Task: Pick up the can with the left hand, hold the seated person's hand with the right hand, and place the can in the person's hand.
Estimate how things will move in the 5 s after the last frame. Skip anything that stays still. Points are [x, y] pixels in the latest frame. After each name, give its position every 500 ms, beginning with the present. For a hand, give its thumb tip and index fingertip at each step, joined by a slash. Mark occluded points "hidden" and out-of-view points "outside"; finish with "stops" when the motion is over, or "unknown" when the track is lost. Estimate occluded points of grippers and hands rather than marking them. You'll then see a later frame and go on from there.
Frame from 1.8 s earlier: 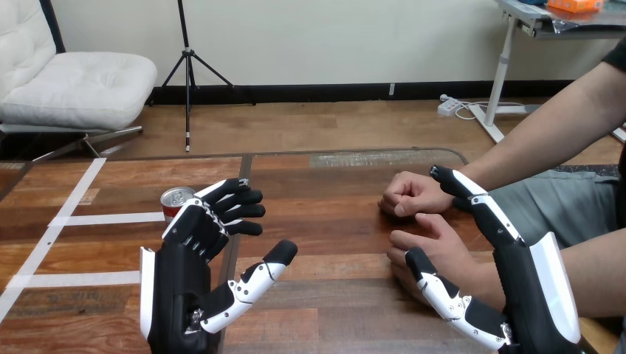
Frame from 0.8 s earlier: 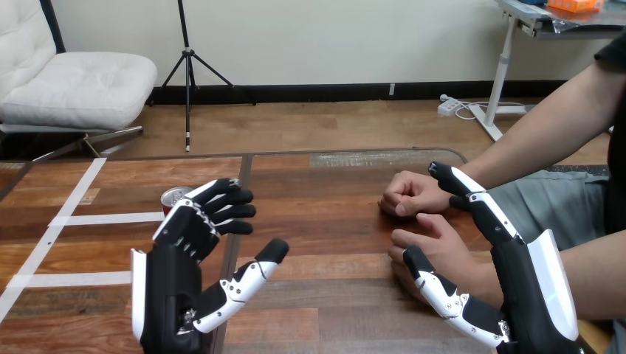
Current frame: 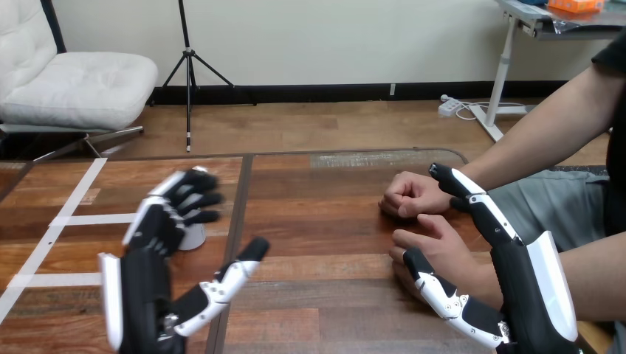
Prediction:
left robot hand: [263, 242]/[205, 171] [235, 243]/[150, 168] [217, 239]/[111, 169] [213, 223]/[105, 152] [214, 213]/[108, 142] [217, 205]/[116, 136] [223, 199]/[132, 135] [227, 192]/[139, 131] [229, 194]/[146, 133] [228, 196]/[146, 140] [228, 197]/[144, 140]

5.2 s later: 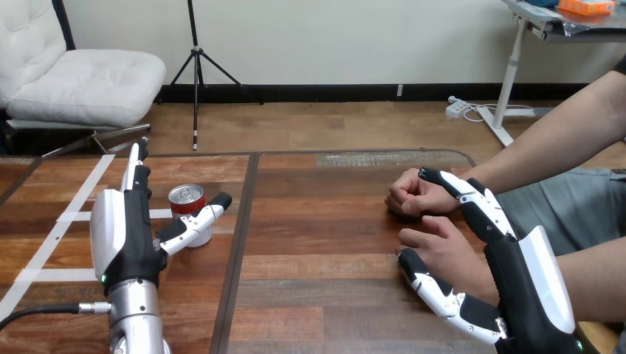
left robot hand: [228, 197]/[144, 140] [231, 193]/[146, 132] [234, 190]/[149, 129] [237, 189]/[155, 129] [240, 193]/[163, 135] [241, 196]/[167, 139] [240, 198]/[168, 142] [239, 201]/[169, 148] [239, 201]/[168, 149] [239, 198]/[168, 147] [234, 197]/[165, 150]
right robot hand: [402, 252]/[421, 173] [402, 253]/[420, 174] [401, 260]/[417, 177] [401, 260]/[416, 178] [401, 261]/[415, 179] [401, 261]/[414, 179] [399, 261]/[413, 180] [399, 262]/[412, 181] stops

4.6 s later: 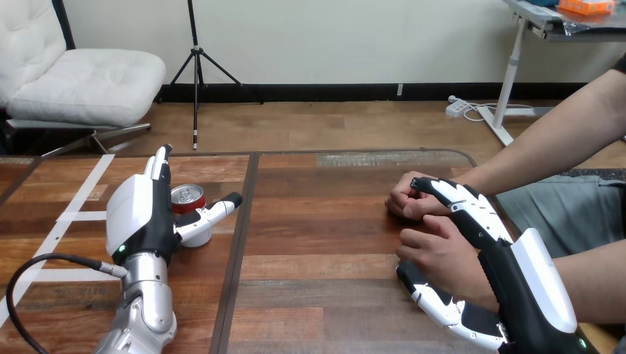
left robot hand: [239, 198]/[168, 147] [233, 197]/[165, 151] [227, 196]/[161, 155] [226, 195]/[161, 155] [227, 194]/[161, 155] [229, 194]/[164, 155] [232, 194]/[168, 154] [235, 195]/[172, 154] [237, 197]/[178, 156] [236, 199]/[178, 159] [236, 202]/[179, 163]

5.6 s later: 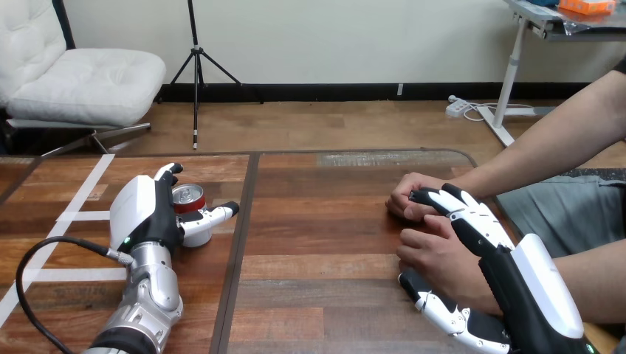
red and white can: [190, 215] [190, 215] [199, 221] [207, 225] stops
left robot hand: [237, 207]/[180, 167] [235, 208]/[181, 166] [235, 206]/[192, 168] [235, 204]/[201, 170] [234, 203]/[202, 173] [234, 205]/[201, 173] [236, 212]/[200, 175] [244, 222]/[197, 179] [254, 226]/[200, 187] [254, 223]/[201, 186] [247, 224]/[206, 186]
right robot hand: [403, 276]/[410, 196] [403, 279]/[409, 199] [404, 280]/[409, 202] [405, 281]/[409, 205] [405, 283]/[409, 207] [406, 285]/[409, 209] [407, 286]/[409, 211] [407, 286]/[408, 211] [406, 287]/[408, 212] [405, 286]/[408, 211] [404, 284]/[408, 206]

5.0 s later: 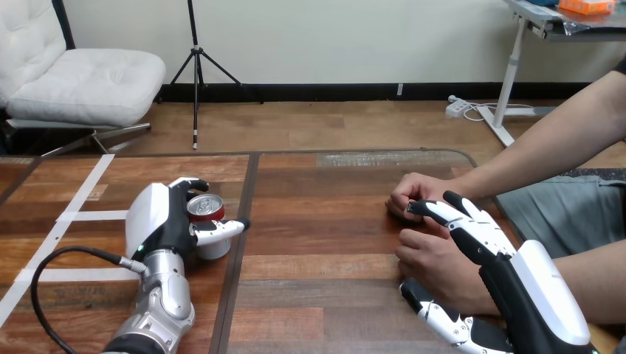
red and white can: [208, 227] [210, 230] [211, 231] [213, 231] [218, 230] [227, 225] [238, 210] [253, 206] [266, 214] [280, 222] [287, 225]
left robot hand: [247, 224]/[206, 186] [243, 220]/[210, 189] [241, 218]/[212, 190] [243, 218]/[215, 190] [247, 218]/[219, 189] [254, 211]/[223, 183] [265, 196]/[231, 165] [278, 194]/[245, 160] [292, 204]/[258, 166] [305, 214]/[271, 173] [312, 219]/[278, 176]
right robot hand: [404, 284]/[408, 206] [405, 287]/[409, 211] [407, 288]/[410, 212] [408, 287]/[412, 211] [409, 287]/[414, 209] [409, 287]/[414, 209] [408, 286]/[414, 208] [408, 290]/[417, 208] [408, 296]/[422, 210] [409, 303]/[426, 211] [443, 314]/[454, 207]

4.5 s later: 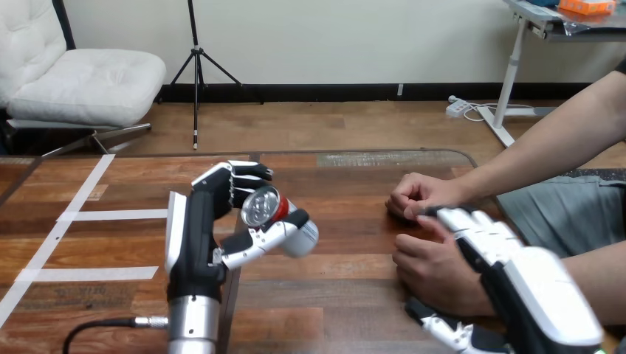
red and white can: [280, 222] [287, 225] [293, 229] [297, 232] [297, 234] [296, 237] [291, 234] [288, 233] [286, 233] [282, 231] [279, 230]
left robot hand: [305, 214]/[271, 173] [312, 219]/[278, 176] [319, 224]/[286, 179] [323, 228]/[290, 182] [322, 230]/[290, 185] [322, 232]/[290, 188] [315, 229]/[283, 184] [312, 228]/[279, 182] [310, 228]/[278, 182] [307, 226]/[274, 181] [304, 225]/[271, 180]
right robot hand: [409, 303]/[426, 211] [443, 314]/[454, 207] [478, 324]/[481, 202] [501, 331]/[496, 206] [508, 333]/[492, 221] [515, 335]/[489, 236] [516, 338]/[488, 251] [512, 340]/[483, 260] [510, 342]/[483, 264] stops
human hand on the right: [419, 220]/[396, 242] [417, 220]/[395, 242] [416, 220]/[395, 242] [415, 220]/[394, 243] [415, 221]/[394, 243] [414, 221]/[393, 243] [411, 221]/[391, 243] [408, 224]/[390, 246] [404, 228]/[389, 248] [400, 231]/[388, 250] [397, 234]/[387, 252]

